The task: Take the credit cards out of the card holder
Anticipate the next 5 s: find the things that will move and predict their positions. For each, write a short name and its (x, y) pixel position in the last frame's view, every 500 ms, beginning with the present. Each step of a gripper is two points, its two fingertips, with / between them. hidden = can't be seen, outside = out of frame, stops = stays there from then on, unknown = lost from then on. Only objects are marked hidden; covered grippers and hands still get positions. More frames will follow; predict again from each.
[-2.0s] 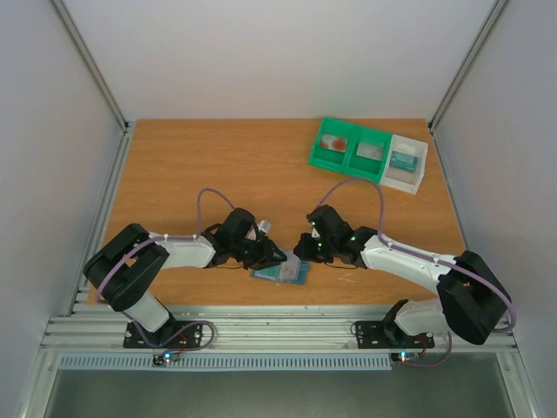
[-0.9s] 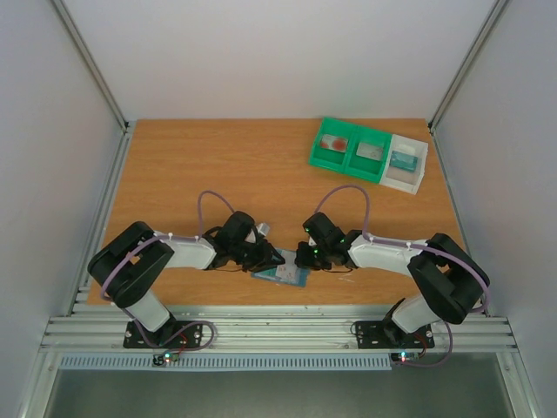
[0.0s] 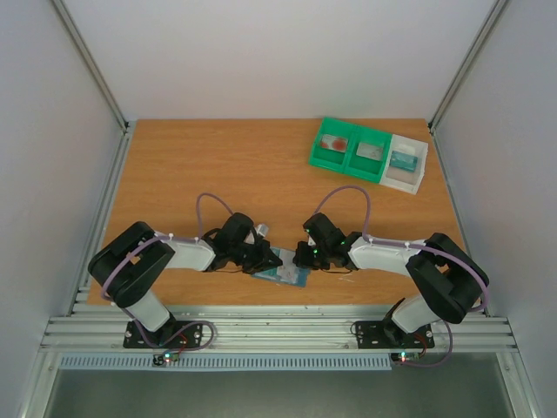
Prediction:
white floral card: (287, 266) (277, 262) (270, 249) (269, 231) (274, 232) (281, 251) (284, 260) (284, 238) (278, 217) (274, 213) (276, 212)
robot's left gripper: (281, 263)/(281, 263) (276, 260)/(276, 260) (265, 249)/(265, 249) (263, 227)/(263, 227) (263, 230)/(268, 227) (264, 242)/(270, 245) (278, 254)/(278, 254) (276, 232)/(276, 232) (263, 212)/(264, 212) stops
robot's right gripper: (295, 261)/(296, 261) (294, 260)/(295, 260) (287, 255)/(292, 256) (272, 233)/(281, 238) (277, 232)/(277, 232) (291, 261)/(292, 261) (290, 269)/(294, 266) (293, 241)/(305, 240) (289, 224)/(293, 226) stops

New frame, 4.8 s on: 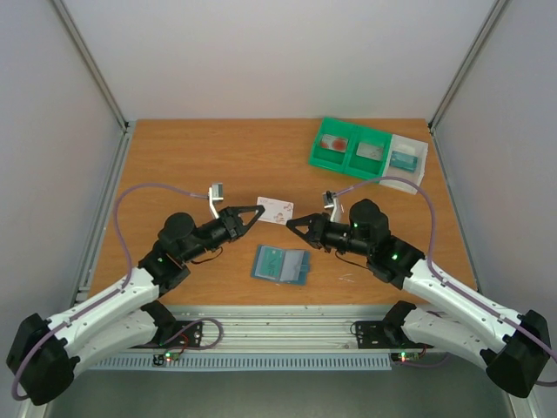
white floral card: (275, 211) (278, 212) (285, 211) (326, 189) (357, 169) (366, 153) stops
robot's left gripper: (262, 208)/(262, 208) (265, 210)/(265, 209) (256, 222)/(266, 214) (248, 239)/(267, 231) (239, 248)/(263, 244) (239, 250)/(264, 246) (240, 244)/(265, 241) (240, 244)/(265, 241) (239, 244)/(264, 240) (239, 245)/(263, 240) (236, 248)/(260, 243)
robot's right gripper: (288, 224)/(289, 225) (290, 223)/(291, 223) (297, 221)/(297, 221) (325, 198)/(325, 198) (367, 171)/(367, 171) (374, 156)/(374, 156) (373, 142)/(373, 142) (367, 146)/(367, 146) (368, 147)/(368, 147) (371, 148)/(374, 149) (370, 144)/(379, 148)

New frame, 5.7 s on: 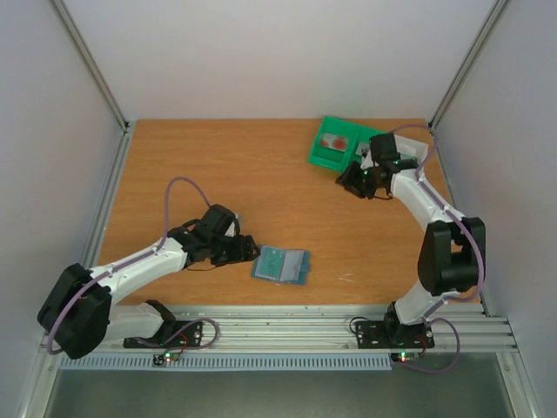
robot's left gripper: (238, 256)/(259, 252) (251, 260)/(266, 255) (259, 272)/(268, 267) (263, 260)/(268, 257) (265, 263)/(267, 262) (263, 262)/(265, 262) (256, 259)/(263, 256) (255, 259)/(260, 258) (258, 257)/(264, 255) (263, 260)/(265, 259) (261, 261)/(265, 260)
robot's right gripper: (337, 181)/(345, 187) (311, 225)/(319, 229) (288, 247)/(294, 249) (291, 255)/(295, 256) (287, 260)/(290, 261) (284, 258)/(287, 259) (281, 257)/(284, 258) (283, 257)/(284, 258) (287, 259)/(289, 260) (283, 259)/(285, 260) (288, 259)/(289, 259)

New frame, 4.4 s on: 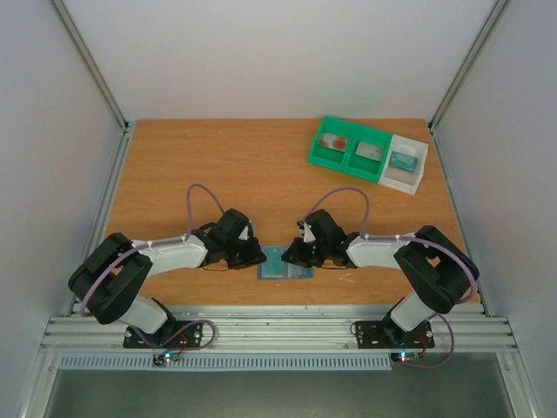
blue card holder: (285, 262) (285, 262) (285, 262) (285, 261) (290, 259) (298, 259) (289, 263) stops
teal VIP card: (275, 261) (277, 261) (280, 261) (281, 260) (286, 259) (297, 255) (296, 252) (289, 267) (288, 270) (292, 263) (289, 229)
robot's left gripper: (263, 259)/(265, 259) (262, 261)/(265, 260) (260, 260)/(264, 259) (259, 261)/(262, 260) (256, 262)/(259, 261) (251, 251)/(261, 249) (250, 245)/(264, 243) (267, 256)/(275, 257) (273, 264)/(273, 264) (276, 252)/(276, 252) (271, 224)/(271, 224)
robot's right gripper: (282, 258)/(285, 259) (286, 259)/(287, 259) (287, 260)/(291, 260) (284, 257)/(284, 257) (290, 254)/(290, 254) (302, 251)/(302, 251) (301, 249)/(301, 249) (293, 266)/(293, 266) (294, 272)/(294, 272) (298, 260)/(303, 257) (305, 241)/(312, 244)

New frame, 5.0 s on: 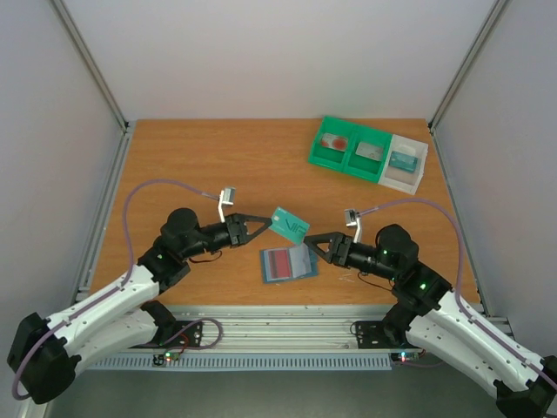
teal VIP card: (289, 226) (287, 220) (285, 213) (287, 235) (286, 250) (287, 250) (306, 228) (337, 193) (374, 171) hidden hidden
robot's left gripper: (270, 221)/(270, 221) (265, 210)/(265, 210) (265, 213)/(267, 212) (265, 234)/(269, 233) (268, 247)/(270, 247) (271, 247)/(271, 247) (260, 250)/(267, 247) (242, 248)/(262, 250) (238, 252)/(258, 258) (234, 248)/(256, 256) (236, 242)/(260, 249)
robot's right gripper: (305, 239)/(311, 243) (296, 227)/(298, 230) (295, 225)/(295, 225) (301, 246)/(301, 246) (300, 261)/(300, 261) (302, 255)/(302, 255) (316, 238)/(316, 238) (334, 195)/(334, 195) (377, 175)/(377, 175) (392, 166)/(392, 166) (405, 161)/(405, 161)

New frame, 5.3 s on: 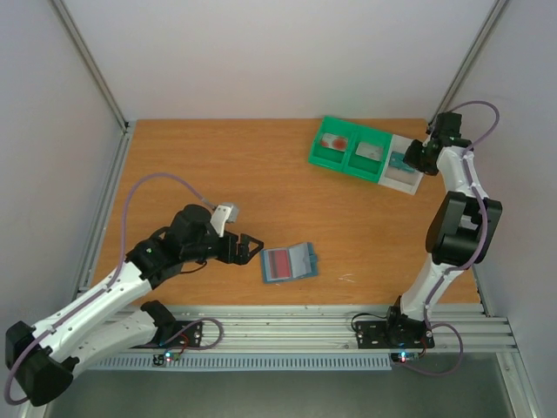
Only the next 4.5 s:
robot's left gripper: (238, 238)/(262, 245) (245, 233)/(270, 239) (247, 228)/(272, 235) (248, 225)/(274, 232) (242, 228)/(270, 232) (242, 238)/(266, 236) (251, 243)/(270, 239) (254, 252)/(269, 246) (258, 255)/(271, 249) (256, 260)/(269, 253)
robot's right gripper: (410, 161)/(410, 161) (405, 152)/(405, 152) (404, 151)/(404, 151) (409, 155)/(410, 156) (409, 156)/(415, 159) (388, 166)/(394, 170) (342, 195)/(348, 197) (304, 228)/(310, 229) (286, 250)/(291, 250) (279, 266)/(285, 266)

